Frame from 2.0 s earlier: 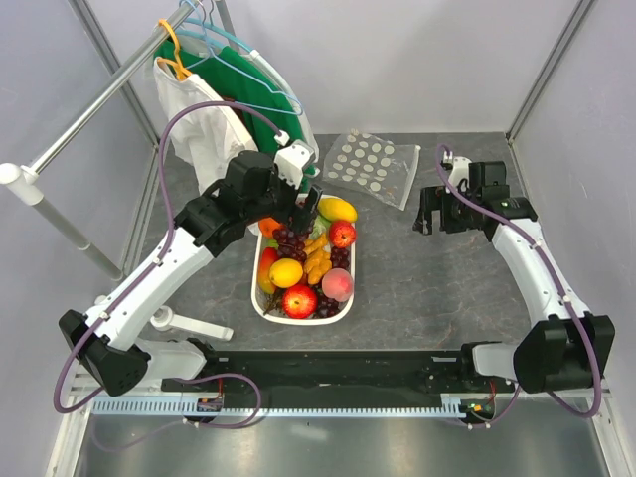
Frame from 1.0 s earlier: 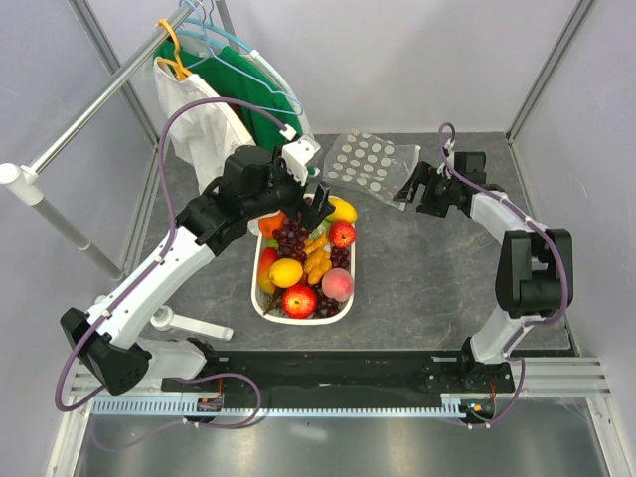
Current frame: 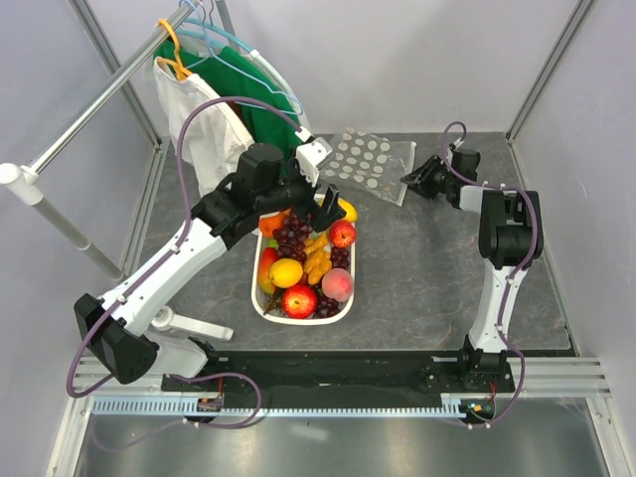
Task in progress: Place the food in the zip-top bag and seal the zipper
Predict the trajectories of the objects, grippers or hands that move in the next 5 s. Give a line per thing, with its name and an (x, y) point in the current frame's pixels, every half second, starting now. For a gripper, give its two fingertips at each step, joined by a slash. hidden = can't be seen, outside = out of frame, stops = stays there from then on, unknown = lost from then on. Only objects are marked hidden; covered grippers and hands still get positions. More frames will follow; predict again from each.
clear polka-dot zip-top bag: (369, 165) (377, 167) (385, 175) (389, 190) (392, 204) (391, 211) (392, 219) (407, 224) (419, 245) (417, 253) (410, 253)
robot's left gripper: (322, 186)/(345, 212) (334, 192)/(354, 217) (372, 175)/(396, 202) (386, 164)/(415, 182) (390, 183)/(419, 193) (402, 196)/(402, 196) (398, 211)/(398, 211) (405, 211)/(405, 211) (381, 204)/(381, 204) (370, 222)/(386, 234) (338, 227)/(341, 264)
robot's right gripper: (403, 180)/(408, 186) (412, 178)/(412, 178) (428, 167)/(428, 167) (424, 196)/(424, 196) (407, 206)/(407, 206) (405, 212)/(405, 212) (407, 200)/(432, 200) (416, 220)/(418, 220) (447, 242)/(447, 242) (433, 255)/(433, 255) (417, 248)/(417, 248)

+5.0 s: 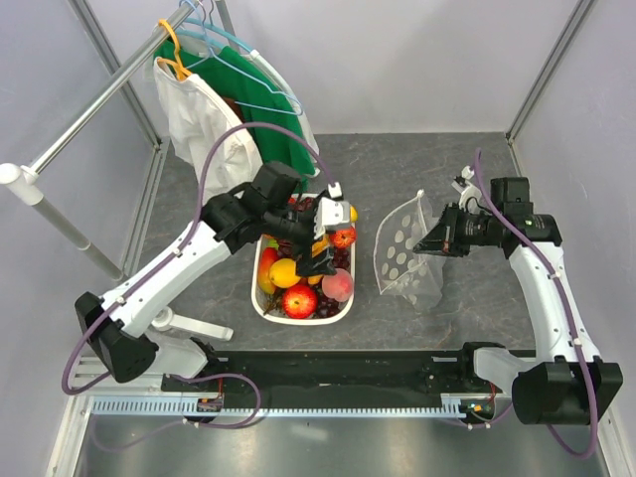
clear polka-dot zip-top bag: (409, 252) (409, 255) (410, 256) (410, 256) (410, 256) (410, 256) (408, 254) (391, 251) (404, 260) (409, 260) (409, 260)
pink peach: (337, 284) (337, 284) (337, 284) (337, 284) (378, 251) (399, 242) (391, 261) (393, 281) (409, 289) stops
robot's left gripper: (336, 234)/(336, 271) (345, 264)/(335, 299) (347, 270)/(337, 299) (344, 273)/(337, 297) (384, 226)/(382, 256) (395, 225)/(400, 249) (374, 222)/(383, 257) (361, 215)/(376, 240) (365, 226)/(366, 226) (324, 202)/(344, 227) (286, 209)/(308, 231)
robot's right gripper: (415, 248)/(415, 248) (417, 254)/(417, 254) (419, 255)/(419, 255) (419, 255)/(419, 255) (416, 255)/(416, 255) (414, 255)/(414, 255) (406, 242)/(406, 242) (406, 249)/(406, 249) (422, 258)/(422, 258) (427, 258)/(427, 258) (427, 258)/(427, 258)

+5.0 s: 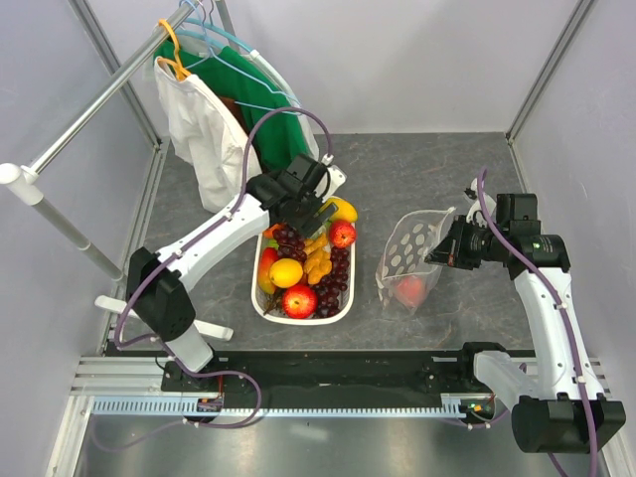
clear polka-dot zip-top bag: (409, 260) (409, 260) (409, 260) (409, 260) (408, 260) (408, 261) (408, 262) (404, 266) (409, 275) stops
pink peach: (409, 290) (409, 290) (409, 290) (409, 290) (409, 290) (409, 290) (409, 290) (413, 291) (427, 293) stops
dark red grape bunch: (291, 240) (290, 240) (292, 241) (315, 223) (354, 199) (389, 224) (404, 247) (397, 255) (400, 277) stops
robot's left gripper: (287, 206)/(309, 228) (292, 220)/(309, 238) (303, 229)/(303, 229) (315, 206)/(315, 206) (361, 175)/(361, 175) (414, 201)/(414, 201) (430, 227)/(430, 227) (412, 219)/(427, 245) (339, 190)/(357, 218) (292, 248)/(298, 282) (281, 254)/(286, 287)

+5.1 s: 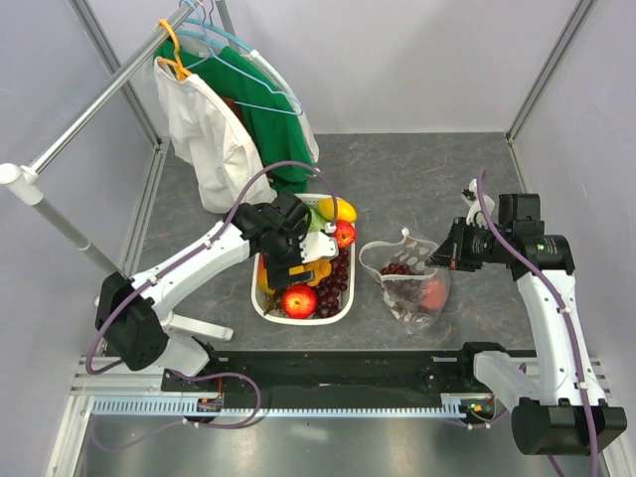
clear polka-dot zip-top bag: (409, 277) (409, 277) (409, 278) (410, 280) (411, 279) (408, 274) (402, 270) stops
dark red grape bunch: (400, 282) (400, 282) (402, 285) (406, 291) (408, 288) (404, 283) (391, 280) (377, 280) stops
yellow lemon: (287, 271) (292, 256) (363, 245) (406, 272) (396, 283) (398, 288) (401, 289) stops
robot's left gripper: (282, 253)/(286, 285) (287, 251)/(289, 273) (364, 233)/(365, 258) (396, 251)/(397, 284) (362, 224)/(374, 250) (368, 256)/(368, 256) (375, 245)/(375, 245) (353, 220)/(363, 235) (307, 210)/(319, 240) (281, 206)/(286, 238) (276, 211)/(280, 241)
robot's right gripper: (427, 261)/(427, 261) (427, 261)/(427, 261) (427, 261)/(427, 261) (428, 263)/(428, 263) (430, 263)/(430, 263) (430, 264)/(430, 264) (424, 266)/(424, 266) (431, 274)/(431, 274) stops

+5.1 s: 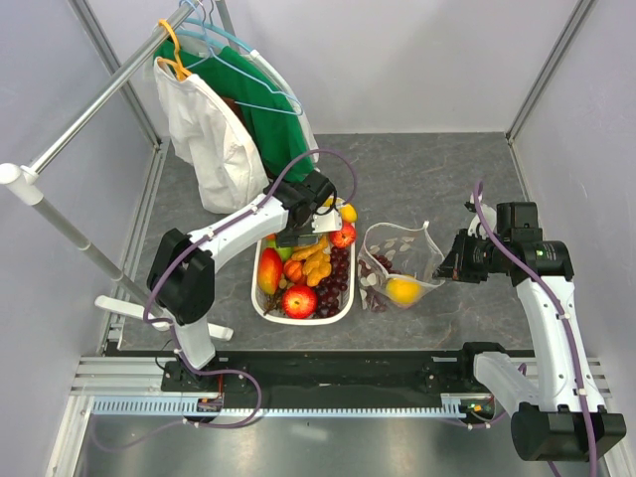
round orange: (275, 226) hidden hidden hidden (407, 259) stops
red-orange tomato with green stem: hidden hidden hidden hidden (278, 218) (278, 218) (278, 218) (288, 214) (334, 222) (402, 240) (407, 252)
robot's left gripper: (276, 212)/(279, 239) (287, 216)/(288, 242) (355, 186)/(360, 219) (400, 217)/(406, 246) (351, 196)/(365, 229) (284, 195)/(289, 228) (284, 203)/(283, 233) (283, 206)/(282, 229) (347, 187)/(347, 219) (400, 222)/(399, 257) (349, 191)/(362, 223)

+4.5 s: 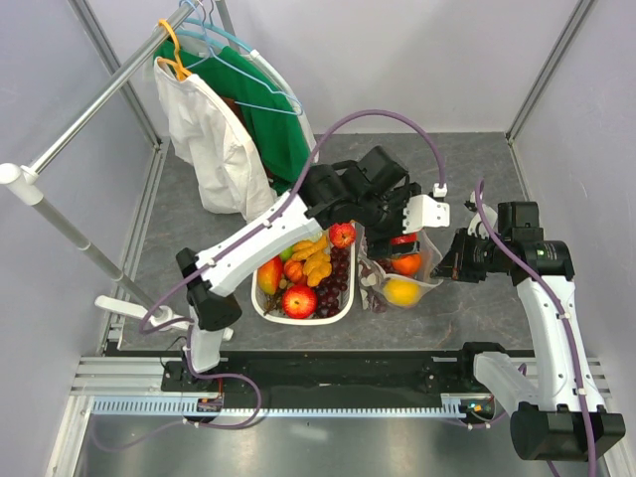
red-orange tomato with green stem: (401, 240) (407, 252) (412, 263) stops
robot's left gripper: (400, 222)/(399, 257) (349, 190)/(362, 222) (337, 189)/(350, 215) (337, 208)/(350, 232) (335, 221)/(347, 244) (334, 228)/(343, 245) (327, 217)/(335, 232) (376, 200)/(388, 232) (323, 210)/(346, 233) (325, 218)/(349, 238) (335, 227)/(349, 238)

